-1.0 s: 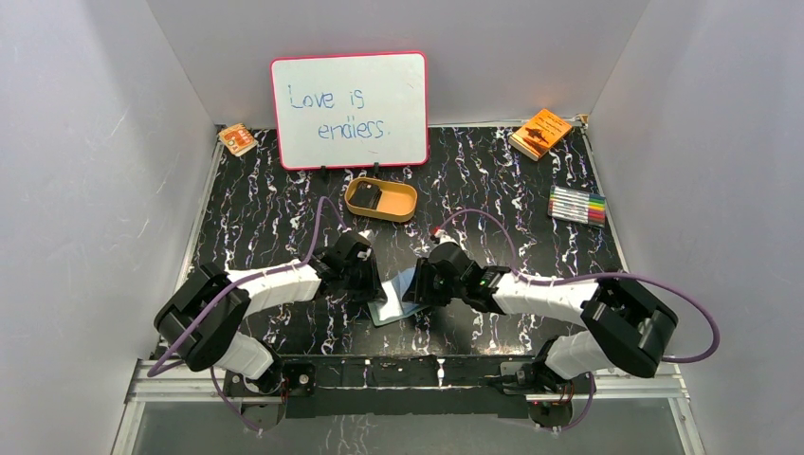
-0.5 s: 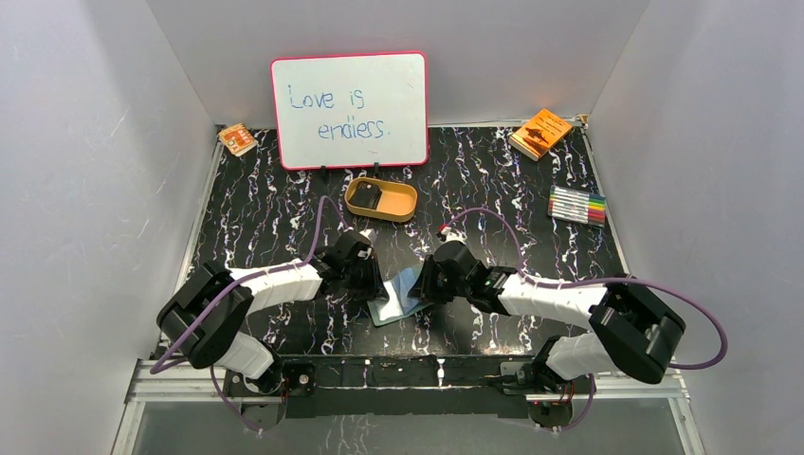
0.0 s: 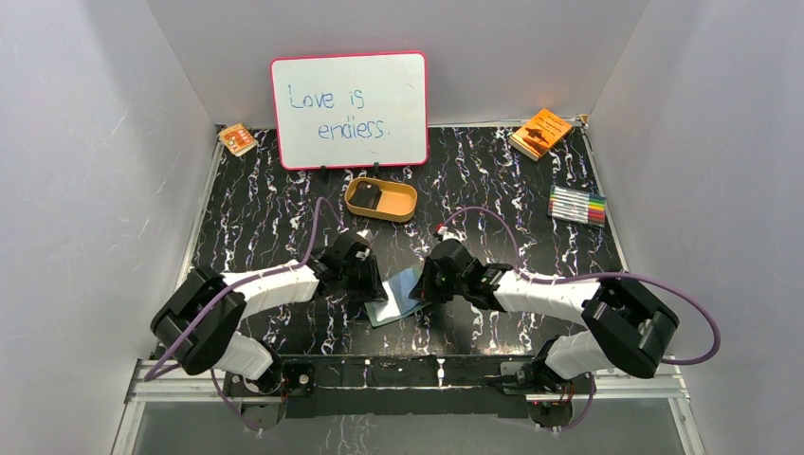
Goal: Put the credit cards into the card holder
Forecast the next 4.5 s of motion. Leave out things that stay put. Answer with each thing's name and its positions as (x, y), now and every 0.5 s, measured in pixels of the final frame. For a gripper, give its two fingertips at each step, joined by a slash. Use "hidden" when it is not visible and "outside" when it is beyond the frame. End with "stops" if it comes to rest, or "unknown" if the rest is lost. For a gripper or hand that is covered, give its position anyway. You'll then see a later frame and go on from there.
green card holder with clear sleeves: (398, 295) (397, 295) (392, 301) (392, 301) (403, 300) (410, 302) stops
robot's left gripper: (382, 299)/(387, 298) (378, 292)/(397, 287) (383, 292)/(401, 287) (391, 294)/(392, 294) (381, 294)/(382, 294) (374, 298)/(376, 298) (372, 299)/(373, 298) (365, 287)/(371, 286) stops
robot's right gripper: (412, 295)/(412, 295) (409, 296)/(409, 296) (405, 300)/(405, 300) (406, 299)/(406, 299) (424, 302)/(424, 302) (429, 307)/(441, 310) (407, 292)/(417, 292) (399, 306)/(407, 306) (393, 303)/(401, 305) (395, 293)/(406, 294)

